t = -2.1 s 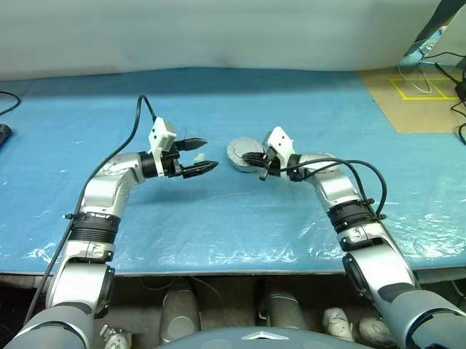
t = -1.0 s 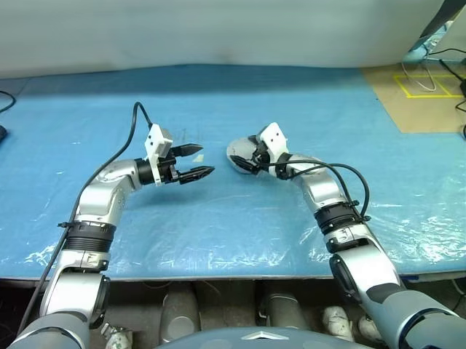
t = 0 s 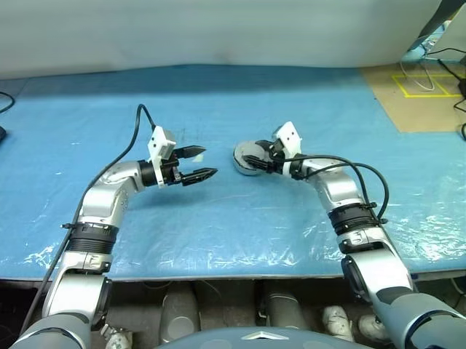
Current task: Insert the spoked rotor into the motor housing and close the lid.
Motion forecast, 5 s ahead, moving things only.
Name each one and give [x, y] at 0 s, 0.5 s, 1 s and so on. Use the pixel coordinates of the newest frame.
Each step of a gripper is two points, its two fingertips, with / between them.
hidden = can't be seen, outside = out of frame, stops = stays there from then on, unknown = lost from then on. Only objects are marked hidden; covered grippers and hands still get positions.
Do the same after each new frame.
round silver lid: [251, 155] [251, 157] [249, 156] [249, 157] [250, 157] [252, 159] [250, 174] [247, 180] [247, 180] [249, 181] [251, 181]
round silver motor housing: [251, 160] [251, 162] [249, 163] [249, 163] [250, 162] [252, 164] [250, 179] [247, 185] [248, 186] stops
left gripper: [207, 149]/[218, 169] [207, 151]/[218, 172] [207, 152]/[219, 173] [208, 153]/[220, 174] [210, 153]/[221, 174] [210, 153]/[221, 174] [211, 152]/[223, 174] stops
right gripper: [256, 142]/[242, 157] [254, 144]/[241, 159] [251, 144]/[239, 159] [251, 144]/[239, 159] [252, 145]/[240, 159] [253, 146]/[241, 161] [252, 160]/[242, 178] [248, 166]/[238, 184] [248, 165]/[238, 182] [250, 167]/[241, 185] [251, 168]/[242, 188]

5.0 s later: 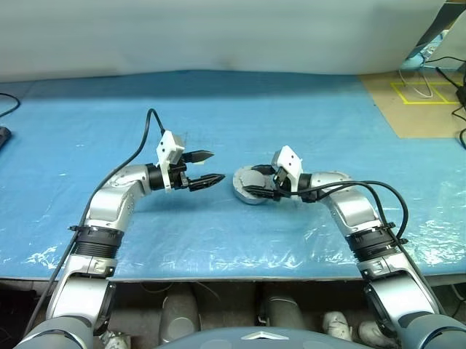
left gripper: [214, 153]/[226, 175] [213, 154]/[225, 176] [215, 156]/[226, 178] [217, 157]/[227, 179] [216, 158]/[227, 180] [217, 158]/[227, 180] [217, 157]/[228, 179] [218, 157]/[229, 179] [222, 159]/[232, 181] stops
right gripper: [251, 168]/[242, 188] [252, 169]/[244, 189] [251, 167]/[240, 182] [254, 168]/[244, 186] [253, 169]/[243, 188] [256, 170]/[246, 188] [256, 166]/[244, 183] [259, 165]/[247, 182] [258, 166]/[246, 183] [259, 166]/[247, 184] [261, 169]/[249, 185]

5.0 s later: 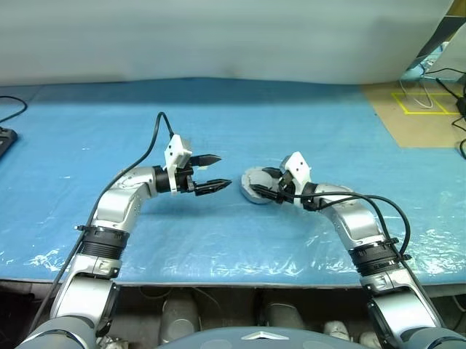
round silver lid: [260, 182] [258, 182] [258, 183] [260, 183] [260, 183] [261, 184] [265, 184] [271, 182] stops
round silver motor housing: [260, 188] [258, 188] [258, 188] [260, 188] [260, 188] [261, 189] [264, 189] [271, 187] stops
left gripper: [222, 159]/[232, 181] [222, 154]/[234, 173] [237, 168]/[242, 179] [243, 173]/[246, 183] [247, 176]/[249, 181] [249, 178]/[251, 181] [253, 179]/[254, 181] [254, 177]/[255, 180] [245, 172]/[247, 175] [227, 137]/[227, 140] [225, 161]/[225, 163]
right gripper: [261, 169]/[249, 185] [259, 169]/[247, 186] [260, 170]/[249, 187] [262, 170]/[250, 186] [262, 170]/[250, 186] [266, 169]/[250, 186] [273, 167]/[255, 183] [286, 167]/[267, 173] [286, 166]/[264, 177] [290, 159]/[270, 176] [272, 167]/[255, 187]

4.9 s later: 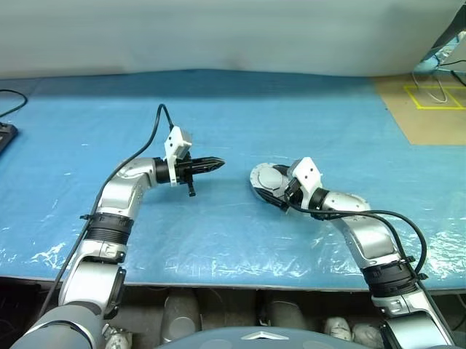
round silver lid: [269, 180] [269, 181] [269, 181] [268, 181] [266, 183] [264, 185] [257, 190] [258, 190] [260, 190] stops
round silver motor housing: [269, 185] [269, 186] [269, 186] [268, 186] [266, 188] [264, 190] [257, 195] [258, 195] [260, 195] stops
left gripper: [224, 161]/[225, 163] [226, 163]/[227, 165] [228, 166]/[229, 168] [230, 167]/[231, 169] [234, 165]/[235, 168] [239, 164]/[239, 166] [246, 185]/[247, 188] [246, 189]/[248, 191] [247, 190]/[249, 192] stops
right gripper: [272, 167]/[254, 188] [273, 167]/[257, 186] [273, 168]/[259, 185] [272, 168]/[259, 185] [270, 170]/[257, 187] [267, 171]/[255, 189] [259, 175]/[248, 194] [260, 176]/[247, 194] [263, 174]/[248, 192] [277, 178]/[271, 180] [274, 197]/[269, 193]

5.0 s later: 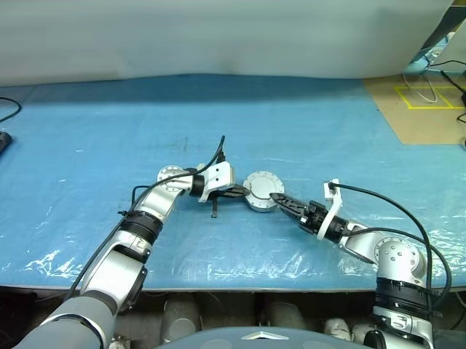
round silver lid: [264, 189] [261, 188] [255, 186] [245, 177] [233, 156] [230, 148] [227, 149] [228, 148] [230, 146] [227, 145] [222, 138]
round silver motor housing: [264, 194] [261, 193] [255, 191] [245, 182] [233, 159] [230, 153] [227, 153] [228, 151] [230, 149] [227, 148] [222, 141]
left gripper: [250, 191]/[250, 193] [245, 192]/[246, 195] [241, 185]/[242, 188] [216, 128]/[217, 130] [192, 141]/[191, 145] [206, 150]/[203, 155] [223, 148]/[218, 158] [228, 145]/[222, 156] [230, 142]/[224, 153] [227, 142]/[221, 152] [221, 133]/[216, 144]
right gripper: [274, 197]/[269, 193] [278, 194]/[274, 187] [271, 194]/[268, 186] [262, 183]/[259, 174] [249, 163]/[248, 153] [247, 155]/[247, 144] [245, 155]/[243, 144] [246, 153]/[244, 142] [248, 150]/[246, 139] [245, 149]/[243, 137] [243, 147]/[242, 134]

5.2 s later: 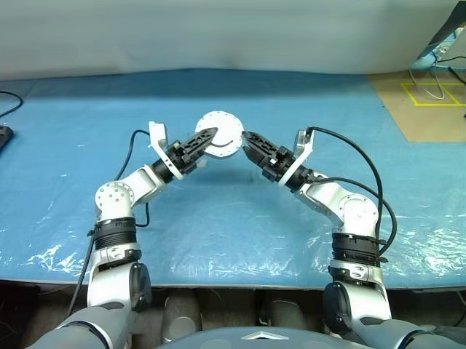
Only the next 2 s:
round silver lid: [220, 134] [158, 116] [154, 140] [154, 140] [148, 142]
round silver motor housing: [220, 137] [158, 119] [155, 145] [155, 146] [149, 148]
left gripper: [218, 128]/[213, 139] [157, 111]/[155, 123] [157, 133]/[155, 144] [102, 121]/[103, 129] [141, 124]/[173, 130]
right gripper: [243, 147]/[242, 132] [263, 142]/[261, 137] [253, 149]/[250, 142] [250, 156]/[246, 149] [308, 129]/[280, 135]

